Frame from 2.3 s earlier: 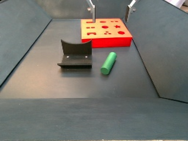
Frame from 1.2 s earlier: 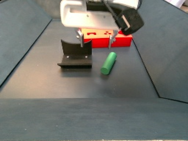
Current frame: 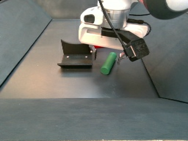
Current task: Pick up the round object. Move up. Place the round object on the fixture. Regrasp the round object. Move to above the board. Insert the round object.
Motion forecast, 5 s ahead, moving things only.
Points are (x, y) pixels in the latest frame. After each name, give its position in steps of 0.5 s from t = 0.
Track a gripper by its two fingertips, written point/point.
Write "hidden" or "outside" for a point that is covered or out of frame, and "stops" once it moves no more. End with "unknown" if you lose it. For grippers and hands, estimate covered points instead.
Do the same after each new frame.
green cylinder: (109, 63) (109, 64) (110, 64) (111, 65) (112, 63) (113, 55) (115, 45) (115, 35) (114, 25) (108, 20) (97, 19)
gripper: (96, 59)/(117, 63) (99, 62)/(119, 67) (105, 65)/(114, 66) (106, 66)/(115, 68) (107, 65)/(116, 67) (108, 57)/(118, 59) (108, 48)/(119, 50) (110, 35)/(122, 36) (111, 23)/(123, 24) (101, 26)/(112, 27) (94, 27)/(104, 28)

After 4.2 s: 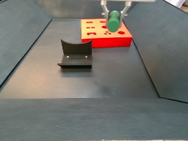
green cylinder: (114, 21) (103, 20) (93, 18) (83, 17) (74, 11) (75, 9) (76, 28) (76, 46) (75, 50) stops
gripper: (106, 25)/(118, 26) (98, 27)/(108, 27) (91, 28)/(101, 28) (77, 19)/(88, 20) (69, 14)/(80, 15) (69, 13)/(81, 13) (71, 28)/(81, 27) (71, 46)/(80, 46) (64, 45)/(85, 44) (61, 28)/(84, 28) (61, 12)/(85, 11)

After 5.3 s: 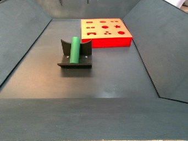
gripper: (62, 3)/(86, 2) (62, 5)/(86, 3) (62, 6)/(86, 4) (62, 5)/(88, 4) (62, 4)/(88, 3) (61, 4)/(88, 2) (63, 10)/(89, 8) (66, 29)/(89, 27) (67, 43)/(89, 41) (67, 49)/(88, 46) (72, 46)/(81, 45)

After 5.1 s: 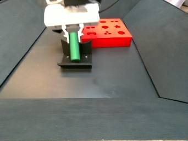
green cylinder: (74, 47) (68, 32) (62, 13) (58, 1) hidden hidden hidden hidden hidden hidden (97, 6)
gripper: (70, 44)/(80, 43) (64, 29)/(75, 28) (57, 11)/(69, 10) outside outside outside outside outside outside outside outside

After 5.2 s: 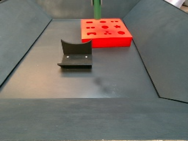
green cylinder: (97, 6) (101, 12) (102, 12) (104, 14) (105, 15) (106, 16) (106, 16) (106, 17) (105, 19) (105, 21) (106, 24)
gripper: (93, 3)/(101, 3) (97, 10)/(104, 9) (98, 11)/(106, 10) (99, 11)/(107, 11) (101, 13)/(109, 13) (101, 14)/(109, 13) (102, 14)/(109, 13) (102, 14)/(109, 13) (101, 14)/(109, 13) (101, 20)/(108, 20) (103, 22)/(110, 21)

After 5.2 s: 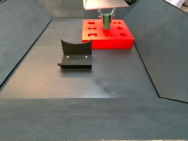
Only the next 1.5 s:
green cylinder: (107, 25) (107, 27) (105, 28) (102, 27)
red board with shaped holes: (108, 34) (108, 34) (106, 33) (102, 33)
gripper: (103, 23)/(110, 22) (105, 25)/(112, 25) (101, 26)/(108, 25) (98, 25)/(105, 25)

